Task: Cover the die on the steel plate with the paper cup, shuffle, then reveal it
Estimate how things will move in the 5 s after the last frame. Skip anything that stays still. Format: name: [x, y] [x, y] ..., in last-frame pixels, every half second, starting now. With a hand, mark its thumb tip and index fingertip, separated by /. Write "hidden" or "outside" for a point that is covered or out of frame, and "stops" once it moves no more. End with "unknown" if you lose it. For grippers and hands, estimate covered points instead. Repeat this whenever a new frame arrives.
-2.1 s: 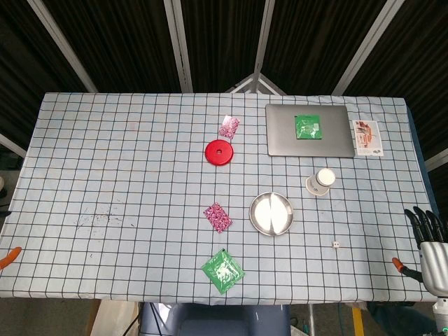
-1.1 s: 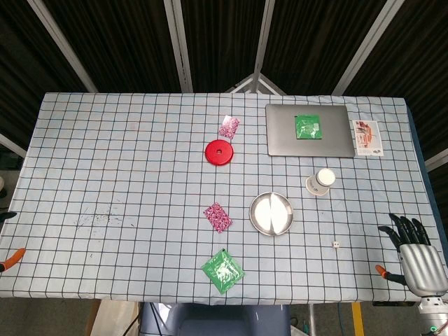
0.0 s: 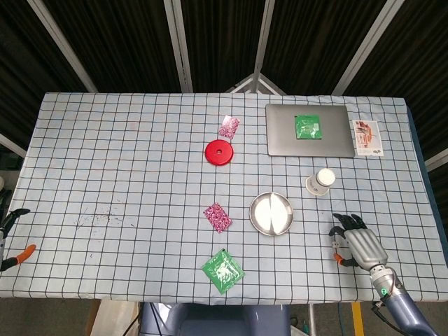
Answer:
small white die: [336, 244] [336, 244] [336, 244] [336, 244] [336, 246] [336, 246] [331, 241] [290, 226] [267, 215] [269, 212] [271, 214]
right robot hand: [335, 255]/[330, 234] [337, 255]/[333, 236] [337, 255]/[333, 239] [337, 253]/[334, 240] [337, 251]/[335, 242] [337, 250]/[336, 242] [331, 246]/[331, 237] [291, 230]/[290, 222] [269, 219]/[266, 211] [270, 217]/[267, 208] [274, 219]/[267, 198]

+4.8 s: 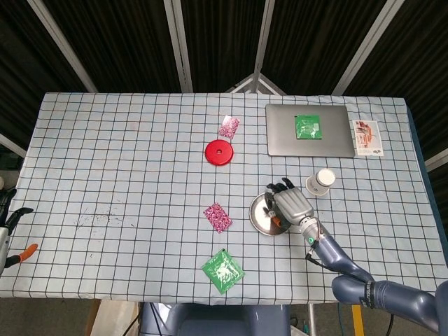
white paper cup: [320, 182] [320, 182] [320, 182] [320, 182] [320, 182] [320, 182] [321, 183] [322, 184] [323, 185] [320, 184] [296, 192]
right robot hand: [273, 218]/[270, 209] [280, 213]/[269, 175] [301, 189]/[294, 152] [318, 200]/[310, 165] [322, 193]/[315, 160] [324, 192]/[320, 166] [324, 192]/[321, 170] [326, 192]/[323, 170] [328, 190]/[325, 170] [325, 189]/[322, 170] [303, 197]/[297, 177]

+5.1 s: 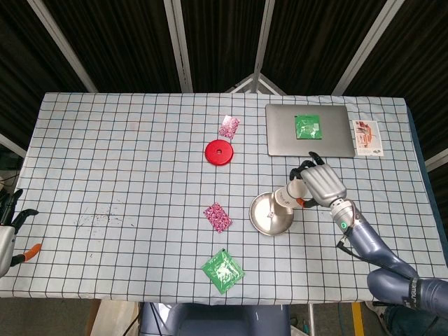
white paper cup: [290, 194] [277, 203] [274, 209] [272, 213] [270, 211] [267, 205] [268, 202] [270, 209] [263, 216] [255, 209] [262, 202]
round steel plate: [272, 213] [272, 213] [272, 213] [272, 213] [271, 213] [270, 211] [270, 211] [271, 213] [269, 218] [261, 216] [261, 214]
right robot hand: [298, 200]/[291, 179] [283, 210]/[275, 190] [280, 217]/[272, 196] [278, 222]/[269, 202] [276, 218]/[267, 199] [272, 213]/[262, 194] [274, 209]/[265, 190] [276, 216]/[267, 197] [270, 224]/[259, 204] [261, 216]/[251, 197] [269, 211]/[260, 191]

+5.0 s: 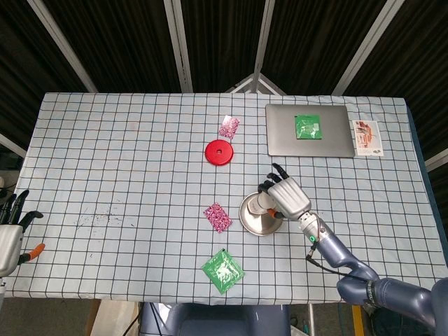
white paper cup: [262, 202] [272, 213] [271, 216] [268, 209] [276, 201] [281, 202] [274, 208] [265, 207] [267, 200] [282, 189] [309, 174]
round steel plate: [261, 214] [269, 211] [270, 212] [270, 210] [276, 204] [279, 203] [274, 207] [267, 206] [264, 204] stops
right robot hand: [269, 211]/[260, 191] [277, 221]/[268, 201] [276, 224]/[267, 205] [272, 217]/[264, 198] [281, 208]/[274, 189] [286, 210]/[279, 191] [277, 217]/[269, 199] [267, 216]/[259, 198] [270, 209]/[262, 191] [284, 198]/[279, 180] [310, 183]/[307, 165]

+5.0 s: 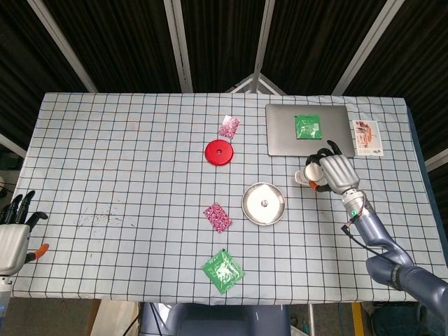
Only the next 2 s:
white paper cup: [309, 174] [314, 183] stops
left robot hand: [48, 245]/[47, 218] [48, 246]/[48, 218] [48, 245]/[47, 219] [44, 244]/[41, 217] [38, 246]/[35, 216]
right robot hand: [310, 183]/[307, 165] [315, 191]/[311, 173] [323, 200]/[314, 160] [352, 221]/[350, 181] [387, 248]/[393, 214]

